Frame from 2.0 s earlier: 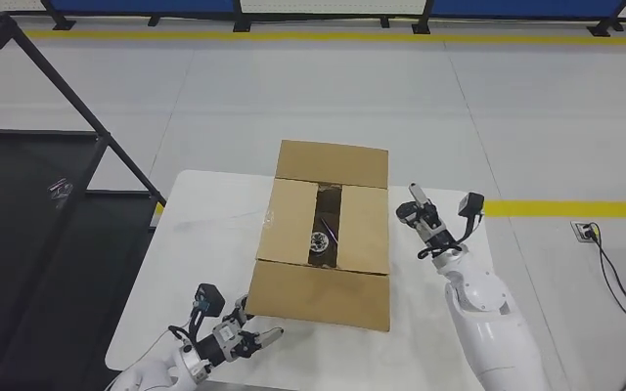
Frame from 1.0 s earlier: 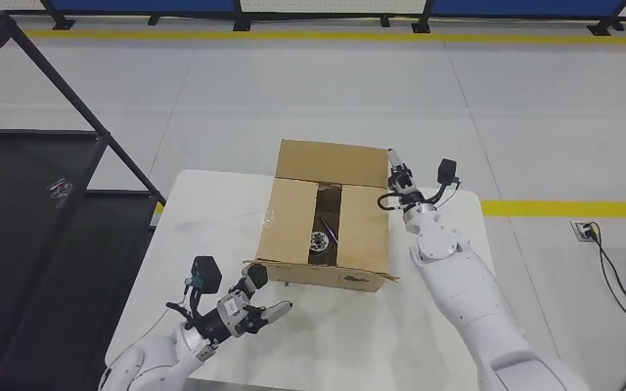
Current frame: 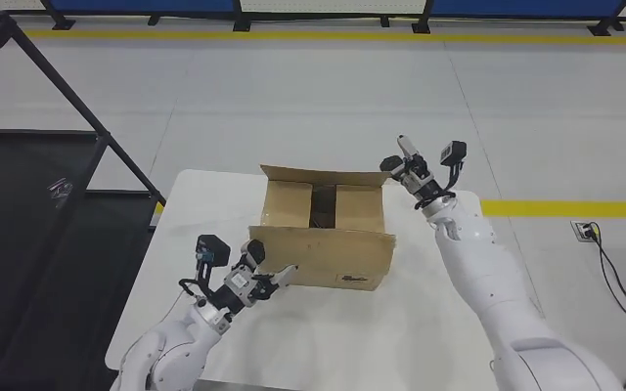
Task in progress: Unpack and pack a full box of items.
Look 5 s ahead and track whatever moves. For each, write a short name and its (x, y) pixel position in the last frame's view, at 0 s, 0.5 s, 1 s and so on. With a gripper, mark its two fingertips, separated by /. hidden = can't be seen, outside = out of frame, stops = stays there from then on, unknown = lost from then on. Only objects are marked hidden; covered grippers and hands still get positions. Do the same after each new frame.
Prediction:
clear packing tape strip: (218, 220) (218, 220) (218, 220) (218, 220) (218, 220) (218, 220) (212, 216) (198, 202) (183, 182) (236, 186) (263, 169)
robot's left gripper: (256, 242)/(297, 268) (267, 232)/(313, 251) (274, 228)/(321, 246) (240, 222)/(285, 230) (216, 236)/(255, 233) (226, 249)/(231, 217) (235, 224)/(221, 191) (213, 200)/(205, 175) (202, 189)/(206, 170) (223, 181)/(239, 170) (240, 179)/(261, 169)
robot's right gripper: (403, 136)/(386, 161) (376, 146)/(369, 175) (363, 176)/(362, 209) (368, 188)/(362, 221) stops

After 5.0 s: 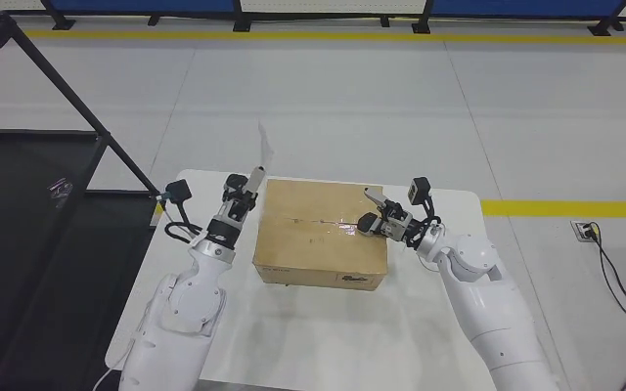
clear packing tape strip: (263, 169) (296, 197) (323, 220) stops
robot's left gripper: (240, 179)/(261, 169) (193, 177)/(205, 157) (180, 204)/(186, 183) (199, 208)/(209, 193) (201, 212)/(212, 196) (202, 214)/(213, 198) (200, 216)/(210, 199) (198, 217)/(206, 199) (199, 217)/(208, 200) (228, 201)/(235, 186) (253, 200)/(261, 187)
robot's right gripper: (367, 188)/(361, 221) (367, 188)/(361, 221) (366, 180)/(355, 212) (379, 178)/(362, 205) (366, 229)/(359, 236) (324, 257)/(334, 253) (314, 238)/(326, 247) (318, 221)/(326, 228) (336, 198)/(330, 212) (337, 225)/(339, 230) (371, 211)/(371, 223)

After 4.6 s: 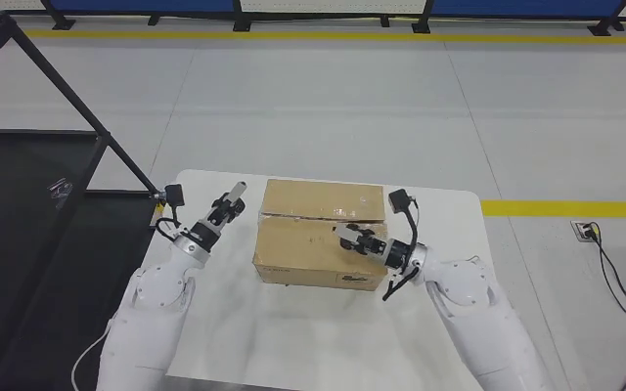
clear packing tape strip: (323, 224) (323, 224) (323, 224) (323, 224) (323, 224) (323, 224) (323, 224) (323, 224) (321, 223) (315, 224) (306, 226)
robot's left gripper: (236, 199)/(243, 183) (253, 201)/(261, 188) (245, 205)/(251, 194) (242, 208)/(249, 200) (224, 210)/(224, 198) (218, 211)/(216, 198) (214, 212)/(210, 199) (220, 214)/(218, 202) (209, 213)/(209, 204) (202, 212)/(202, 203) (196, 218)/(194, 208)
robot's right gripper: (335, 229)/(344, 233) (366, 207)/(366, 224) (381, 187)/(382, 201) (367, 196)/(368, 205) (349, 231)/(353, 244) (329, 212)/(333, 233) (345, 180)/(334, 204) (335, 171)/(331, 192) (350, 198)/(366, 203) (334, 204)/(355, 224) (308, 195)/(328, 214)

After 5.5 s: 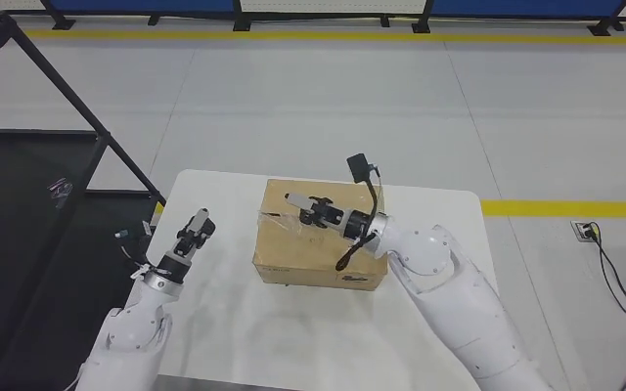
clear packing tape strip: (295, 229) (290, 238) (284, 246) (282, 249) (282, 249) (280, 249) (271, 249) (260, 249) stops
robot's left gripper: (205, 220)/(204, 211) (229, 225)/(234, 224) (251, 240)/(251, 257) (264, 242)/(272, 265) (196, 232)/(188, 241) (210, 227)/(207, 233) (200, 226)/(195, 231) (189, 230)/(182, 234) (212, 243)/(213, 245) (237, 261)/(238, 263) (258, 265)/(258, 265)
robot's right gripper: (288, 196)/(304, 208) (292, 219)/(296, 226) (309, 237)/(300, 233) (310, 237)/(306, 233) (318, 274)/(323, 254) (284, 312)/(309, 292) (258, 297)/(283, 271) (223, 324)/(246, 279) (227, 302)/(253, 259) (249, 301)/(270, 253) (256, 298)/(275, 252)

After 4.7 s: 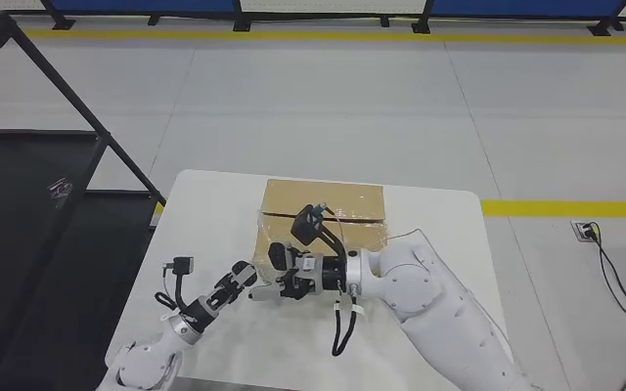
clear packing tape strip: (261, 250) (262, 250) (262, 251) (241, 243) (219, 234) (199, 225) (183, 225) (173, 235) (189, 226) (204, 219) (225, 210)
robot's left gripper: (252, 265)/(253, 266) (259, 268)/(259, 268) (264, 279)/(264, 279) (259, 279)/(259, 279) (202, 232)/(202, 232) (148, 212)/(148, 212) (106, 223)/(105, 223) (86, 230)/(85, 231) (122, 214)/(122, 214) (162, 194)/(162, 194) (202, 177)/(202, 177)
robot's right gripper: (252, 299)/(272, 252) (256, 300)/(277, 252) (257, 304)/(284, 249) (267, 293)/(308, 240) (279, 290)/(317, 241) (278, 287)/(312, 241) (253, 283)/(287, 232) (250, 286)/(281, 236) (229, 321)/(254, 257) (212, 326)/(237, 259) (188, 303)/(224, 240)

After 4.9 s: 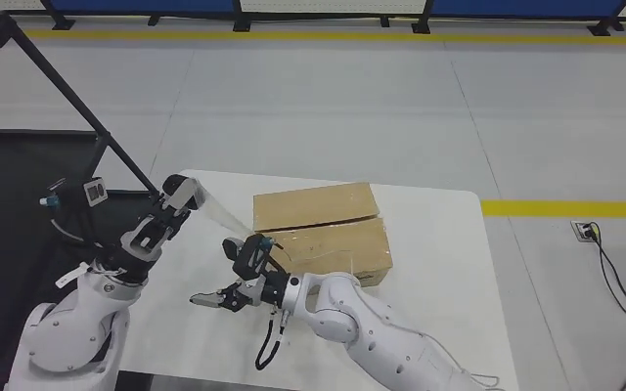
clear packing tape strip: (221, 211) (241, 204) (260, 197) (276, 192) (279, 195) (287, 195) (297, 202) (307, 211) (311, 214) (314, 213) (316, 212)
robot's left gripper: (195, 179)/(195, 179) (214, 173)/(214, 173) (236, 177)/(236, 177) (245, 179)/(245, 179) (240, 181)/(243, 188) (234, 183)/(236, 189) (200, 188)/(195, 189) (198, 196)/(193, 196) (194, 210)/(188, 211) (206, 216)/(208, 219) (206, 216)/(208, 219)
robot's right gripper: (192, 305)/(227, 242) (173, 291)/(218, 227) (188, 267)/(242, 214) (216, 245)/(270, 203) (234, 223)/(286, 191) (251, 202)/(303, 177) (276, 191)/(329, 171) (292, 194)/(344, 177) (315, 196)/(354, 176) (338, 206)/(390, 171) (351, 218)/(394, 185)

